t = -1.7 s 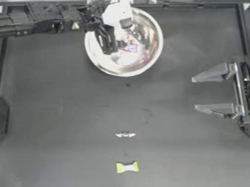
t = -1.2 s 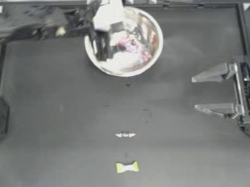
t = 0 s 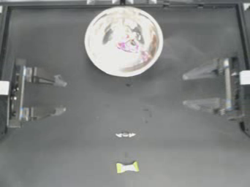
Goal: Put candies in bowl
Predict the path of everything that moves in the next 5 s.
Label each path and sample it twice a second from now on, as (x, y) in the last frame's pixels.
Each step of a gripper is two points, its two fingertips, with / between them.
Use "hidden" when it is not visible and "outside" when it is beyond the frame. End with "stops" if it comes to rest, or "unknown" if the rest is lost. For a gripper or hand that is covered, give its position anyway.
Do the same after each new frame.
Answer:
brown candy with white twisted ends: (125, 135) (125, 135) (125, 135) hidden hidden hidden hidden hidden hidden (118, 84) hidden
right gripper: (183, 77)/(183, 103) (161, 94)/(161, 118) (139, 111)/(140, 133) (125, 122)/(126, 143) (123, 125)/(124, 143) (123, 127)/(123, 141) (123, 130)/(124, 139) (124, 132)/(124, 136) (121, 123)/(121, 128) (117, 74)/(116, 78) (123, 35)/(123, 39)

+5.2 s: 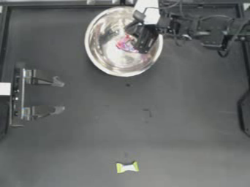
left gripper: (64, 85)/(64, 108) (64, 84)/(65, 107) (64, 83)/(65, 106) (63, 82)/(64, 105) (59, 80)/(61, 103) stops
right gripper: (126, 27)/(125, 30) (129, 24)/(120, 39) (141, 46)/(136, 66) (153, 68)/(151, 93) (163, 92)/(165, 119) (138, 117)/(141, 143) (128, 142)/(132, 166) (125, 159)/(127, 180) (122, 161)/(125, 178) (123, 163)/(124, 174) (124, 164)/(125, 171)

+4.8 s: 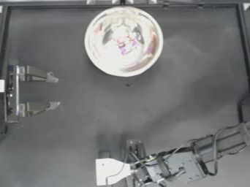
green and white candy: hidden hidden (122, 135) (124, 97) (130, 35) (128, 42) (126, 48) (124, 52) stops
left gripper: (59, 81)/(60, 103) (59, 81)/(60, 103) (59, 81)/(60, 103) (59, 81)/(60, 103) (59, 80)/(60, 102) (59, 80)/(60, 102) (59, 80)/(60, 102) (59, 78)/(60, 101) (59, 75)/(61, 98) (61, 73)/(62, 97) (63, 82)/(62, 107)
right gripper: (123, 165)/(124, 171) (125, 164)/(125, 169) (122, 144)/(123, 149) (121, 95)/(120, 100) (129, 33)/(128, 39) (128, 29)/(124, 40) (126, 24)/(120, 42) (132, 33)/(127, 57) (151, 54)/(149, 79) (168, 64)/(169, 91) (180, 72)/(182, 100)

